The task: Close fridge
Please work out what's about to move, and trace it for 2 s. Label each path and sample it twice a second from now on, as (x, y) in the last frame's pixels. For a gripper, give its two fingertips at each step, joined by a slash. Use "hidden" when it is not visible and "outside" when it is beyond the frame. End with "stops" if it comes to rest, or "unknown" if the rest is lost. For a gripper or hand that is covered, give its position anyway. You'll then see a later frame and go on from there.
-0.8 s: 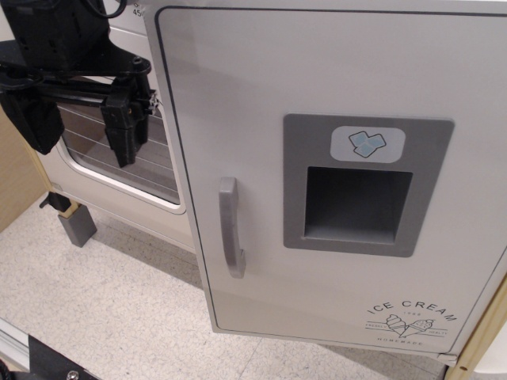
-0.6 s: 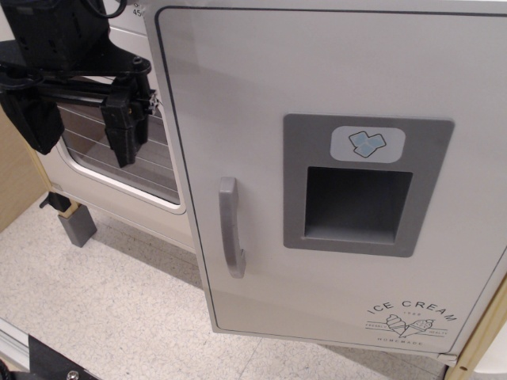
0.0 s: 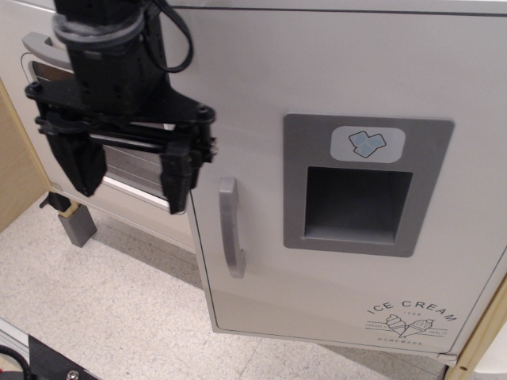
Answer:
white toy fridge door: (337, 173) (337, 173) (337, 173) (343, 161) (351, 148)
black robot gripper: (89, 196)/(176, 213) (159, 191)/(244, 203) (193, 173)/(274, 174) (220, 137)/(296, 136) (225, 111)/(300, 104)

